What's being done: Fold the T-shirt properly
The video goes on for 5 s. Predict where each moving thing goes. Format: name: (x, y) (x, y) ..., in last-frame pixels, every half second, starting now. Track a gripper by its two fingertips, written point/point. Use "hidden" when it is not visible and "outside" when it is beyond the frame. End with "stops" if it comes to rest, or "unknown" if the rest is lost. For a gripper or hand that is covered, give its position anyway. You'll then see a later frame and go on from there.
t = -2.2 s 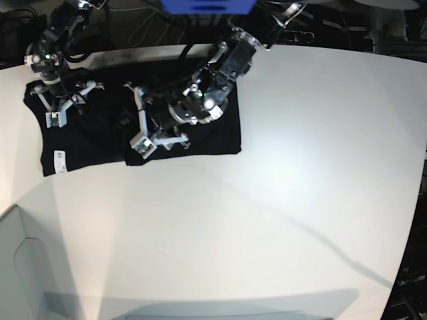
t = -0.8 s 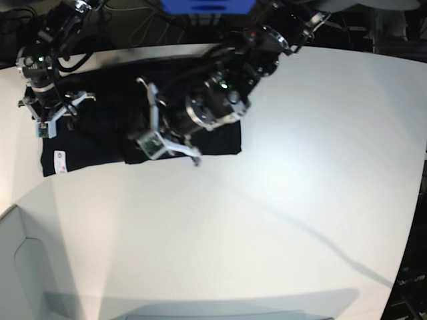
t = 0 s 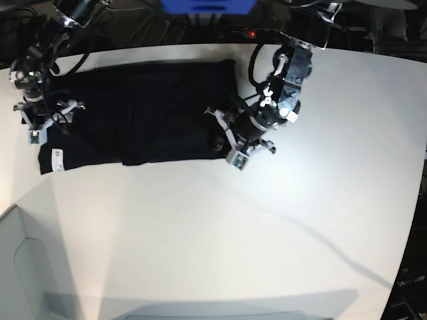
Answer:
black T-shirt with orange print: (136, 114) (135, 117) (135, 117) (138, 117) (147, 118) (167, 120) (181, 122) (191, 124) stops
robot's left gripper: (225, 150)/(218, 146) (218, 155)/(211, 150) (219, 157)/(212, 152) (253, 165)/(245, 162) (250, 159)/(243, 156) (250, 159)/(243, 157) (252, 160)/(244, 157) (271, 165)/(263, 163) (346, 157)/(338, 158) (349, 157)/(341, 158) (349, 155)/(341, 155)
robot's right gripper: (71, 130)/(50, 130) (58, 126)/(39, 123) (56, 126)/(53, 125) (53, 126)/(50, 125) (68, 145)/(65, 145) (180, 156)/(177, 158) (218, 143)/(216, 145) (224, 136)/(222, 139) (245, 122)/(231, 139) (185, 149)/(166, 165) (199, 124)/(182, 141)

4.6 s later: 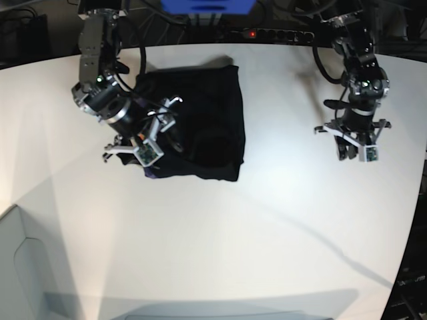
black T-shirt with orange print: (191, 124) (191, 124) (191, 124) (191, 124) (191, 124) (192, 124) (196, 119) (198, 117) stops
robot's left gripper: (349, 157)/(341, 158) (349, 153)/(341, 153) (359, 153)/(351, 154) (359, 153)/(351, 154) (359, 155)/(350, 156) (358, 155)/(350, 155) (359, 159)/(351, 159) (358, 149)/(349, 149) (359, 143)/(348, 145) (404, 126)/(387, 134) (403, 126)/(386, 133)
robot's right gripper: (180, 148)/(161, 163) (199, 124)/(183, 140) (192, 118)/(192, 118) (194, 126)/(186, 135) (182, 136)/(166, 149) (182, 129)/(176, 135) (228, 88)/(228, 90) (229, 70)/(221, 87) (220, 93)/(210, 111) (248, 109)/(238, 124) (254, 106)/(245, 124)

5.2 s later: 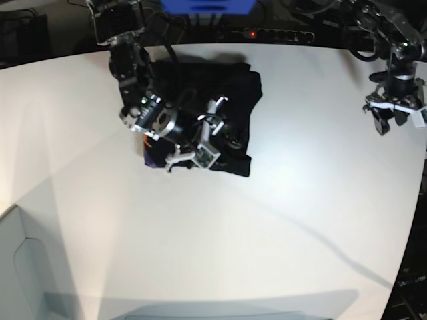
black T-shirt with orange print: (199, 116) (209, 111) (209, 111) (209, 111) (208, 112) (196, 121) (168, 123) (149, 122) (153, 123) (158, 124) (159, 124)
robot's left gripper: (399, 124)/(383, 132) (386, 127)/(370, 134) (337, 121)/(314, 128) (274, 110)/(251, 114) (255, 110)/(247, 111) (235, 138)/(232, 137) (183, 171)/(181, 169) (159, 178)/(152, 158) (207, 246)/(185, 222) (341, 173)/(316, 168) (369, 158)/(344, 156)
robot's right gripper: (237, 144)/(225, 159) (256, 119)/(246, 133) (236, 155)/(223, 170) (173, 168)/(157, 179) (157, 164)/(140, 174) (110, 168)/(93, 175) (73, 150)/(56, 151) (72, 130)/(54, 130) (79, 121)/(62, 121) (100, 99)/(84, 100) (85, 108)/(68, 108)

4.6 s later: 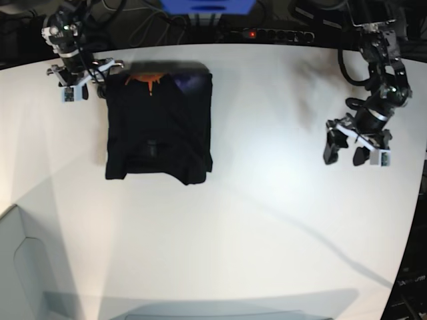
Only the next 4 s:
robot's left gripper: (351, 166)/(326, 163) (370, 153)/(344, 151) (377, 126)/(370, 127) (384, 103)/(377, 104) (379, 69)/(372, 71) (368, 40)/(366, 41) outside (286, 1)/(286, 1) (270, 8)/(270, 8)
robot's right gripper: (105, 96)/(88, 97) (81, 119)/(70, 120) (155, 98)/(154, 98) (150, 107)/(149, 107) (136, 94)/(135, 94) (99, 95)/(98, 95) (83, 13)/(82, 13) outside (127, 5)/(126, 5)

